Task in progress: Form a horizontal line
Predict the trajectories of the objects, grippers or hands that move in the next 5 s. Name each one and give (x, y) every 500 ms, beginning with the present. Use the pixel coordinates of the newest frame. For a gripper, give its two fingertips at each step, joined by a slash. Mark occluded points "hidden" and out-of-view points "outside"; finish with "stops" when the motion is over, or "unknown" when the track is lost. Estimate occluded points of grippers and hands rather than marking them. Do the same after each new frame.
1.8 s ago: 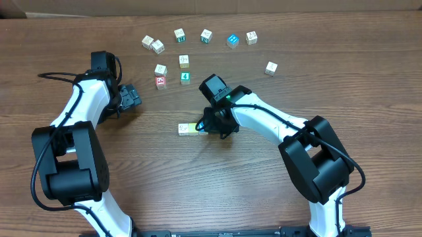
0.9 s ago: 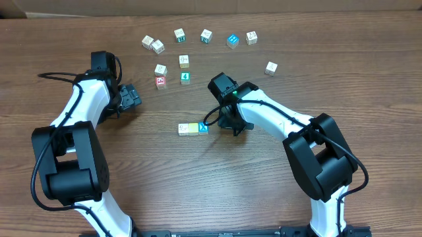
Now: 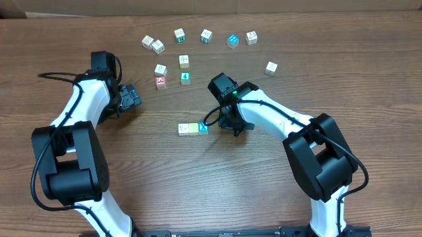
robot's right gripper: (235, 124)/(237, 124) (235, 124)/(237, 124) (237, 126)/(238, 126) (219, 52)/(226, 52) outside (169, 19)/(195, 7) (151, 45)/(172, 28) (150, 45)/(167, 29) (151, 50)/(166, 37) stops

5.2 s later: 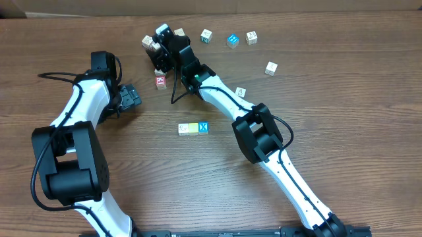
robot's right gripper: (150, 50)/(166, 39) (155, 49)/(162, 44) (159, 53)/(165, 49) (149, 42)/(166, 31) (153, 48)/(171, 38) (145, 32)/(165, 22) (155, 60)/(175, 52) (147, 72)/(174, 65) (152, 76)/(170, 72) (154, 84)/(170, 80) (156, 80)/(165, 78)

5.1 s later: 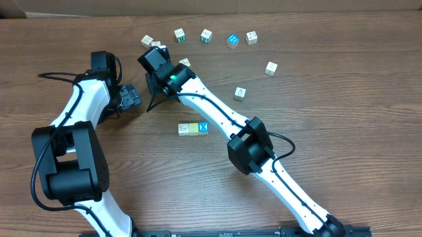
red-topped letter block: hidden hidden hidden (220, 85) (223, 92) (224, 96) stops
white letter A block: (240, 93) (240, 93) (240, 93) (240, 93) (240, 93) (240, 93) (240, 93) (240, 93) hidden hidden (240, 78)
robot's right gripper: (157, 80)/(164, 78) (158, 70)/(165, 68) (207, 70)/(214, 69) (219, 79)/(225, 79) (219, 84)/(225, 84) (214, 89)/(231, 87) (222, 88)/(232, 87) (243, 88)/(243, 88) (239, 94)/(240, 94) (242, 80)/(243, 80) (226, 75)/(249, 78)

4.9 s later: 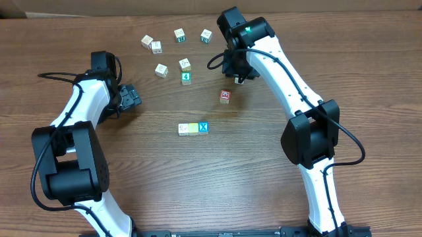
red-topped letter block: (225, 97) (225, 97) (225, 97) (225, 97) (226, 97) (229, 97) (235, 98) (237, 104) (238, 113) stops
robot's right gripper: (232, 74)/(246, 75) (224, 84)/(246, 88) (219, 94)/(236, 97) (224, 95)/(233, 95) (224, 93)/(233, 94) (227, 95)/(233, 95) (239, 90)/(246, 91) (235, 96)/(242, 96) (238, 112)/(245, 113) stops

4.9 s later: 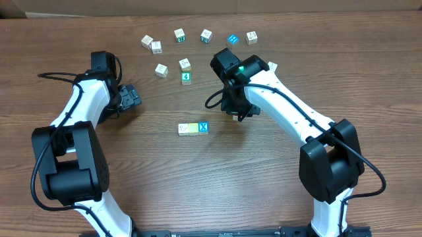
robot's right gripper: (237, 111)/(243, 111) (236, 112)/(242, 113) (236, 113)/(242, 113) (236, 114)/(242, 114) (235, 119)/(241, 119) (234, 118)/(239, 118) (233, 118)/(239, 118) (233, 118)/(239, 118) (234, 120)/(240, 120) (233, 120)/(240, 120) (230, 119)/(243, 119)

